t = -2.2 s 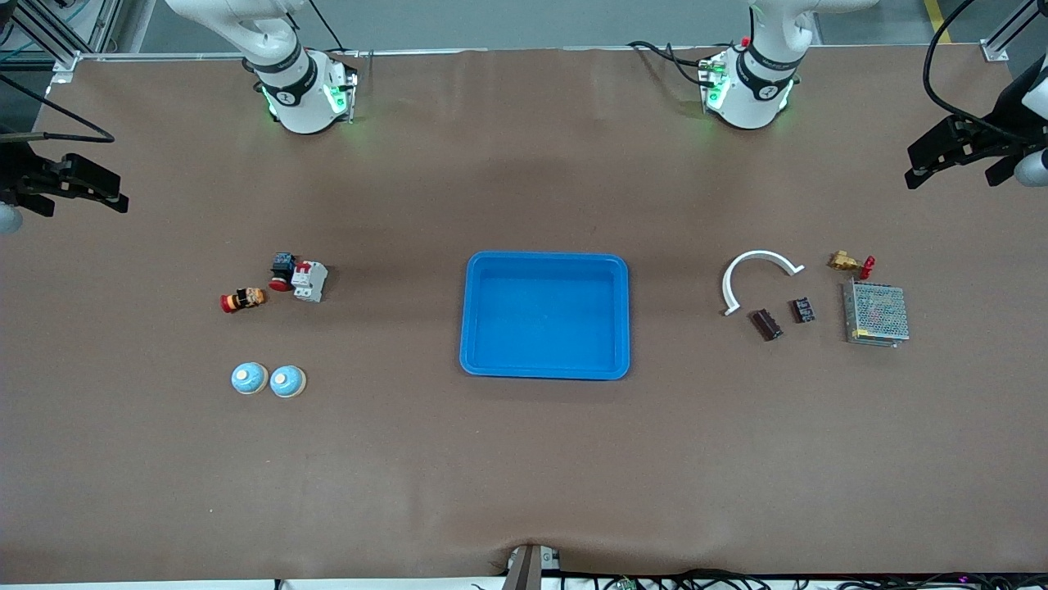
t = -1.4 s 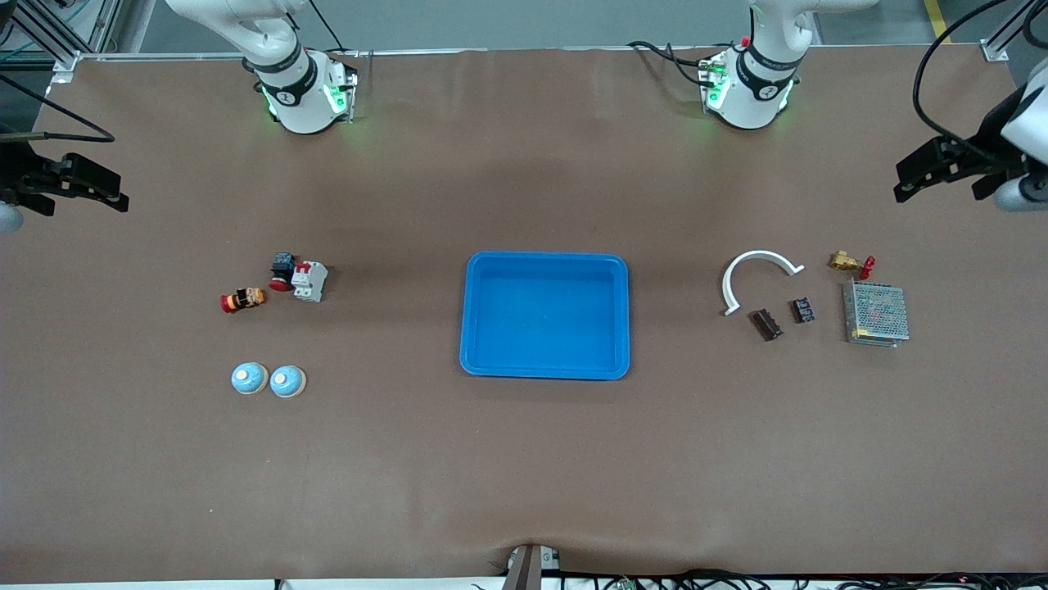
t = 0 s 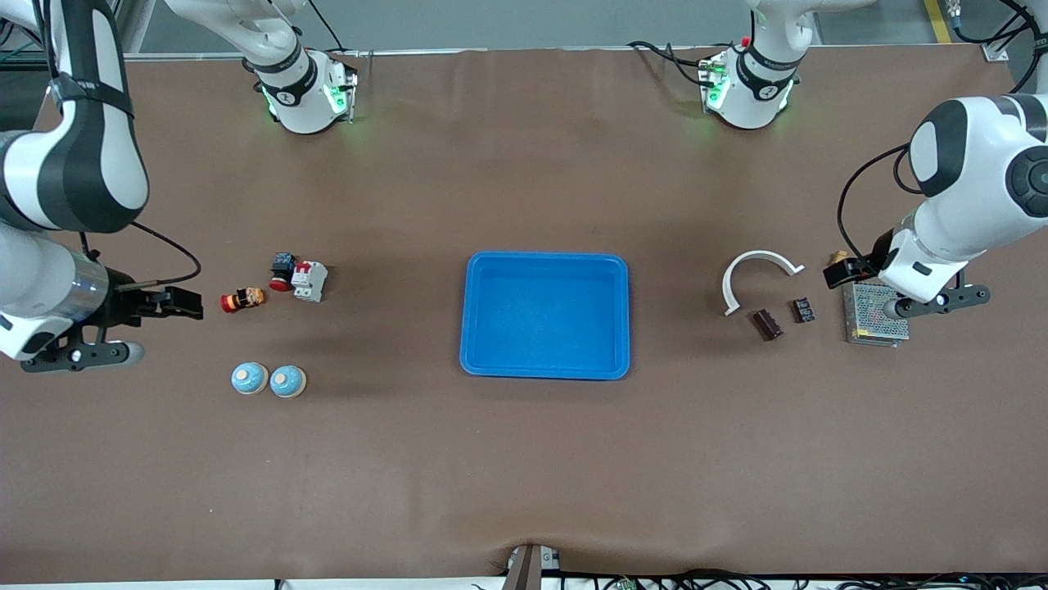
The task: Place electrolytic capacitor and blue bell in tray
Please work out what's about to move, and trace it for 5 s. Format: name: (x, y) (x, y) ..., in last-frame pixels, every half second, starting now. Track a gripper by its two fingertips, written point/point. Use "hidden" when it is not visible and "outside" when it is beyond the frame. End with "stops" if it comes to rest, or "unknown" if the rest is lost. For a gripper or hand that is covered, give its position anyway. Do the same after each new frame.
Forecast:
short black capacitor: (802, 310) (802, 310) (802, 310) (802, 310) (802, 310) (803, 311) (788, 315) (717, 308) (646, 302) hidden hidden
robot's left gripper: (831, 284)/(882, 274) (808, 303)/(854, 295) (802, 316)/(840, 307) (799, 312)/(829, 305) (793, 311)/(820, 305) (796, 310)/(810, 307) (799, 321)/(814, 318) (750, 324)/(766, 320) (650, 307)/(665, 302) (601, 293)/(615, 287) (592, 286)/(606, 281)
robot's right gripper: (142, 320)/(199, 314) (178, 333)/(231, 324) (207, 342)/(256, 321) (217, 363)/(259, 329) (238, 383)/(272, 346) (251, 390)/(281, 351) (259, 394)/(287, 355) (264, 394)/(291, 357) (270, 396)/(297, 359) stops

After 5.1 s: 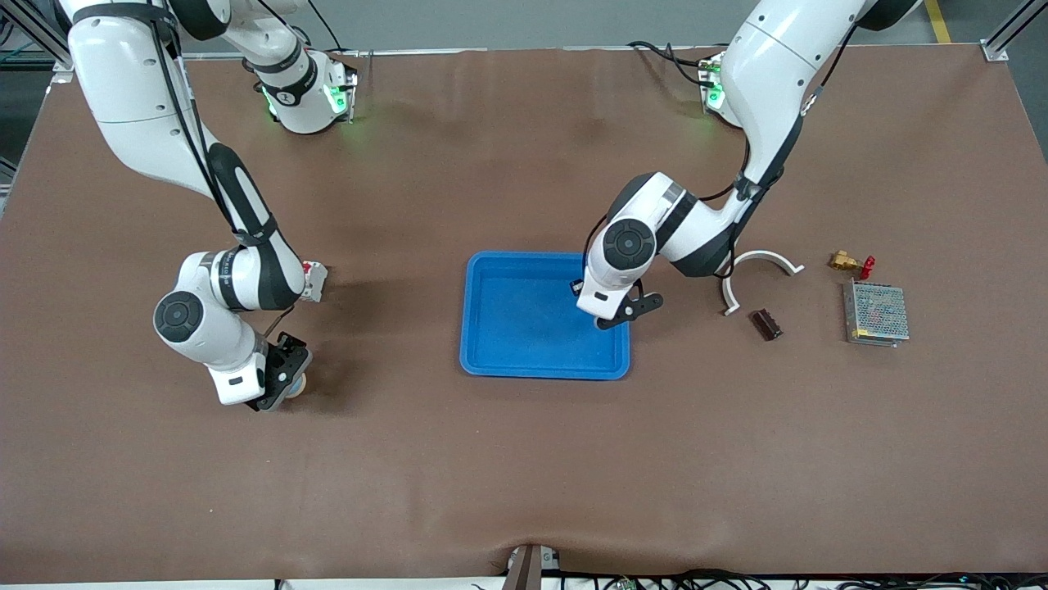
light blue bell: (288, 382) (288, 382) (288, 382) (289, 382) (294, 382) (318, 378) (371, 364) (424, 347) (474, 330) (492, 327) hidden
robot's left gripper: (592, 286)/(605, 280) (593, 286)/(607, 280) (590, 289)/(607, 279) (578, 294)/(616, 274) (603, 307)/(644, 282) (683, 325)/(728, 301) (760, 334)/(807, 316) (776, 344)/(817, 325) (772, 332)/(808, 313) (767, 327)/(792, 314) (760, 328)/(782, 317)
robot's right gripper: (274, 400)/(301, 363) (275, 399)/(302, 363) (275, 399)/(302, 363) (277, 397)/(299, 368) (283, 393)/(302, 369) (301, 392)/(323, 369) (366, 365)/(394, 348) (441, 327)/(471, 317) (457, 326)/(487, 319) (474, 318)/(504, 315) (477, 322)/(507, 319)

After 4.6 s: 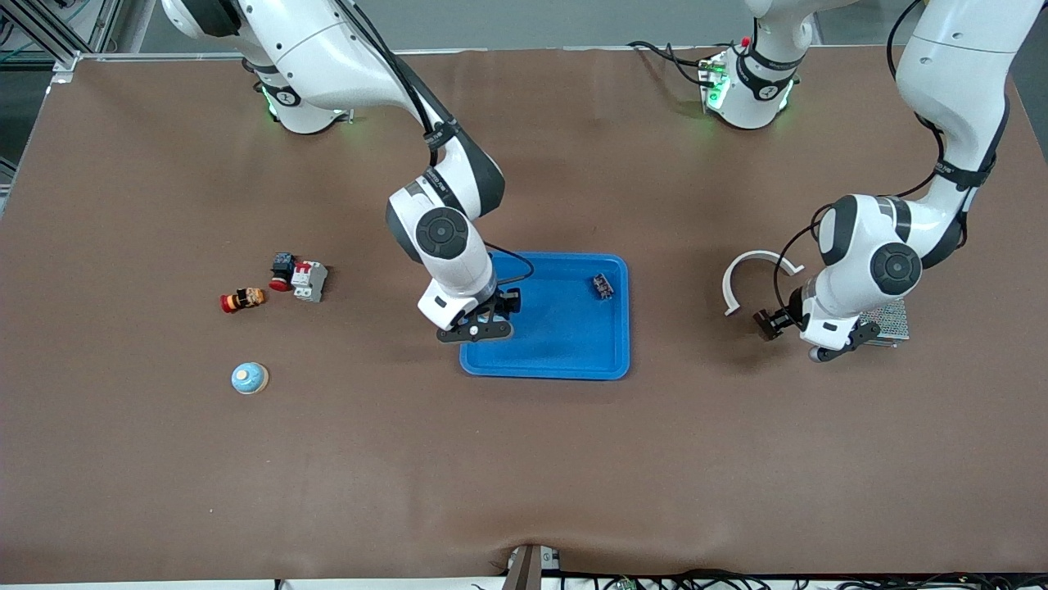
long dark brown capacitor: (766, 325) (766, 325) (760, 325) (745, 323) (689, 315) (640, 321) (620, 328) (606, 336) stops
robot's left gripper: (766, 327)/(790, 314) (760, 328)/(780, 317) (759, 329)/(772, 323) (742, 326)/(756, 320) (689, 317)/(703, 310) (641, 319)/(655, 309) (608, 331)/(619, 320) (592, 337)/(602, 325) (592, 337)/(602, 326) (592, 342)/(607, 325) (585, 363)/(614, 331)
robot's right gripper: (476, 318)/(506, 315) (477, 323)/(506, 320) (482, 330)/(511, 327) (484, 333)/(512, 330) (485, 335)/(515, 332) (479, 338)/(521, 334) (460, 318)/(507, 313) (397, 327)/(447, 317) (327, 344)/(377, 333) (258, 352)/(308, 341) (197, 364)/(246, 353)

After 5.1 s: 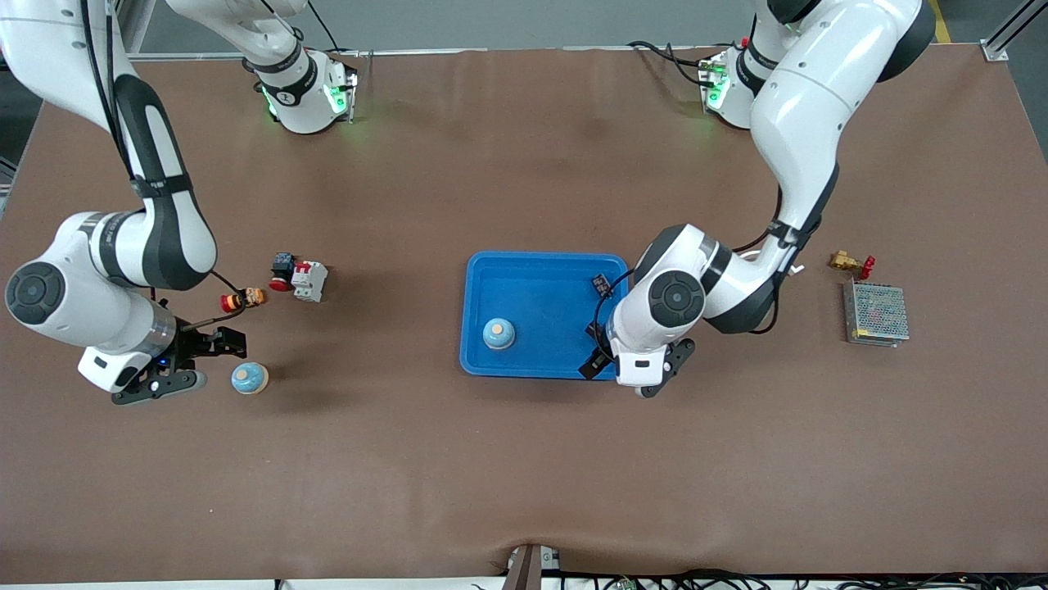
robot's left gripper: (588, 366)/(618, 334) (632, 371)/(671, 344) (704, 371)/(753, 350) (783, 350)/(838, 333) (831, 322)/(892, 310) (864, 306)/(928, 291) (864, 272)/(931, 257) (866, 228)/(939, 216) (907, 208)/(981, 204) (911, 205)/(984, 200) (900, 198)/(972, 193)
robot's right gripper: (195, 366)/(243, 354) (211, 375)/(255, 360) (206, 382)/(249, 366) (216, 384)/(258, 366) (222, 386)/(262, 367) (225, 385)/(265, 365) (227, 385)/(266, 365) (226, 385)/(265, 365) (227, 387)/(266, 367) stops

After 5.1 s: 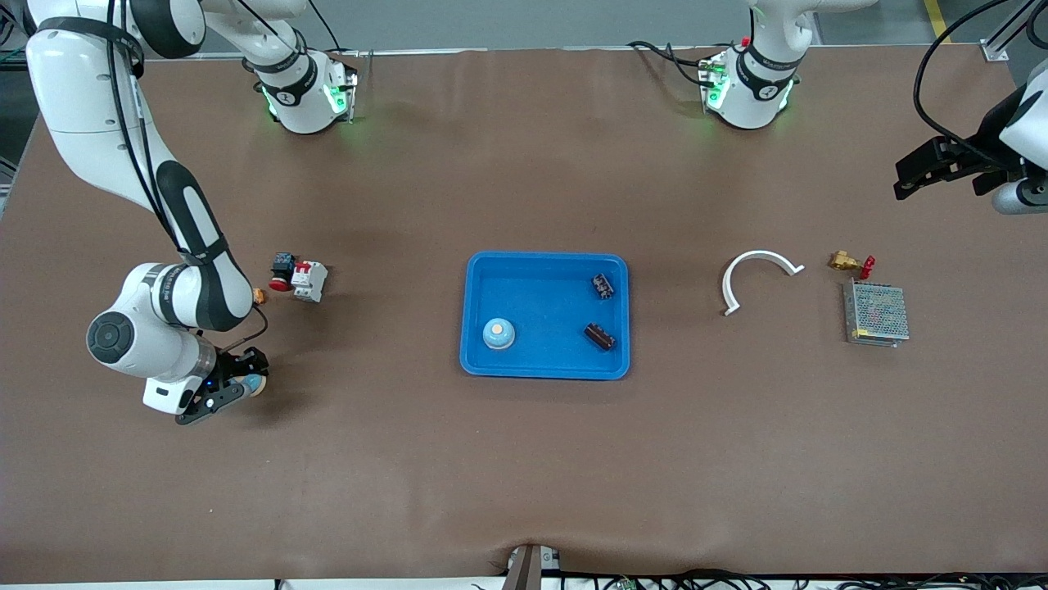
light blue bell: (249, 380) (266, 384) (285, 388) (345, 373) (408, 345) (464, 322) (496, 308) (508, 300) stops
robot's right gripper: (234, 387)/(263, 372) (248, 391)/(277, 376) (272, 393)/(302, 381) (332, 374)/(365, 369) (395, 340)/(429, 341) (444, 319)/(478, 323) (488, 298)/(520, 303) (493, 295)/(524, 299) (499, 294)/(529, 298) (491, 298)/(522, 300) (495, 289)/(525, 290)

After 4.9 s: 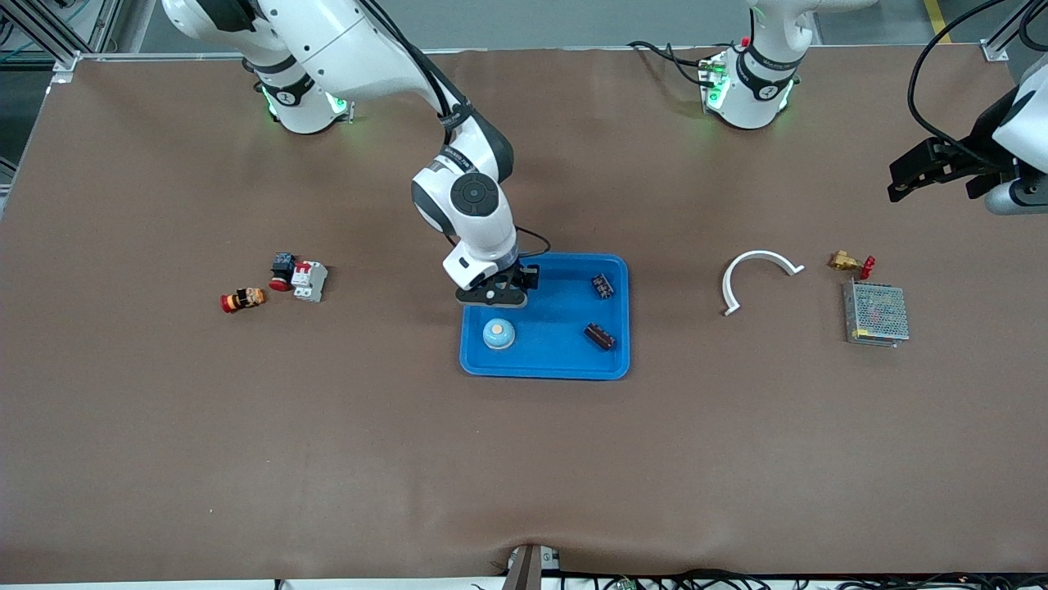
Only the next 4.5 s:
robot's right gripper: (494, 290)/(524, 291) (495, 288)/(525, 289) (495, 288)/(525, 289) (490, 288)/(531, 289) (466, 271)/(512, 273) (360, 241)/(416, 238) (256, 201)/(318, 194) (144, 185)/(208, 180) (80, 186)/(143, 184) (70, 186)/(134, 184)

